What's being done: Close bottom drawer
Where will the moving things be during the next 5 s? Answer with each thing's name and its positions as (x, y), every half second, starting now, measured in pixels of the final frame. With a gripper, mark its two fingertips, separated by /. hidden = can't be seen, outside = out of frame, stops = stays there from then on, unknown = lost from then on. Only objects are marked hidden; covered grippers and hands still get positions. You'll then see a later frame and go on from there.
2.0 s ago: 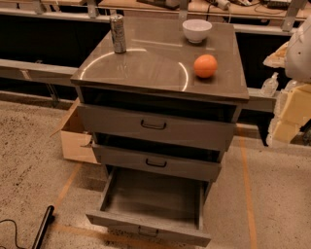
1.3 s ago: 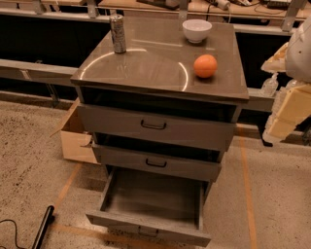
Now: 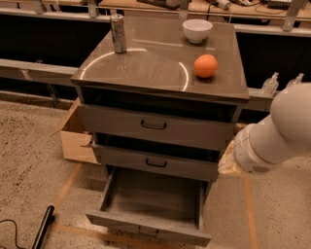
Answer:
robot gripper with yellow fingers: (222, 163)/(219, 171) (207, 183)/(206, 190) (207, 190)/(206, 196) (202, 209)/(200, 214) (197, 220)/(195, 224) (191, 227)/(190, 232) (184, 231)/(182, 236) (182, 233)/(181, 237) (178, 236)/(176, 240) (173, 239)/(172, 243) (170, 240)/(169, 244)

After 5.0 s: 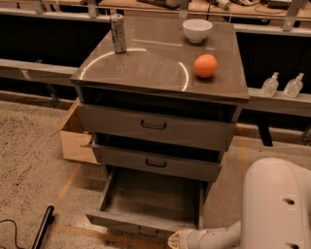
gray wooden drawer with black handle: (152, 205) (152, 205) (152, 205) (152, 205) (152, 205) (152, 202) (153, 198) (154, 195) (154, 194) (154, 193) (155, 191)
robot gripper with yellow fingers: (170, 240)/(169, 244) (167, 240)/(166, 244) (165, 241)/(164, 246) (163, 238)/(162, 242) (162, 232)/(161, 236) (161, 226)/(160, 230) (160, 220)/(158, 224) (161, 216)/(160, 220) (164, 215)/(162, 219) (168, 215)/(166, 219) (168, 212)/(166, 216)

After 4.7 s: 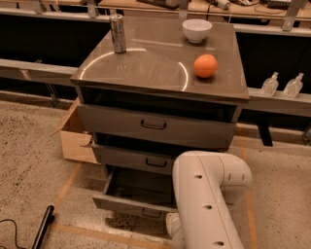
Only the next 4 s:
gray wooden drawer with black handle: (155, 193) (155, 190) (155, 186) (156, 182) (157, 179) (158, 177) stops
robot gripper with yellow fingers: (168, 214)/(167, 218) (168, 211)/(166, 215) (168, 206)/(167, 210) (169, 200)/(167, 204) (169, 196)/(168, 200) (170, 192)/(168, 196) (170, 189)/(169, 193) (172, 194)/(171, 198) (171, 200)/(170, 204)

